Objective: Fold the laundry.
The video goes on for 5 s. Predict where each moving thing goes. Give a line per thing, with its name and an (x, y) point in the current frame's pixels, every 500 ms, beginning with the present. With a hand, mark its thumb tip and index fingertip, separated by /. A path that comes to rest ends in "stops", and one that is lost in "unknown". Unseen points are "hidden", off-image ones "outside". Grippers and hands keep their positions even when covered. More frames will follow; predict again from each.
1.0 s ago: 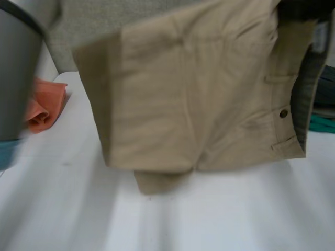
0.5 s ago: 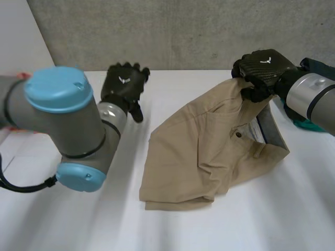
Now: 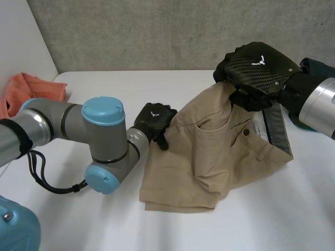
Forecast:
khaki shorts: (212, 149) (220, 81) (207, 101) (197, 121) (194, 134) (192, 131) (192, 126) (199, 160) (212, 159) (204, 55) (184, 83)
left robot hand: (165, 148)/(174, 113) (107, 18)/(110, 3) (123, 36)/(128, 17) (138, 67)/(146, 34) (149, 142)/(162, 97) (150, 198)/(161, 163) (137, 169)/(147, 141) (131, 204)/(142, 179) (145, 144)/(154, 118) outside (127, 84)/(131, 65)
right robot hand: (232, 98)/(220, 79) (308, 15)/(304, 3) (272, 44)/(270, 28) (252, 85)/(245, 54) (253, 139)/(236, 100) (255, 166)/(240, 143) (261, 159)/(248, 141) (279, 189)/(259, 172) (274, 158)/(260, 141) (282, 26)/(273, 4) (248, 90)/(235, 68)

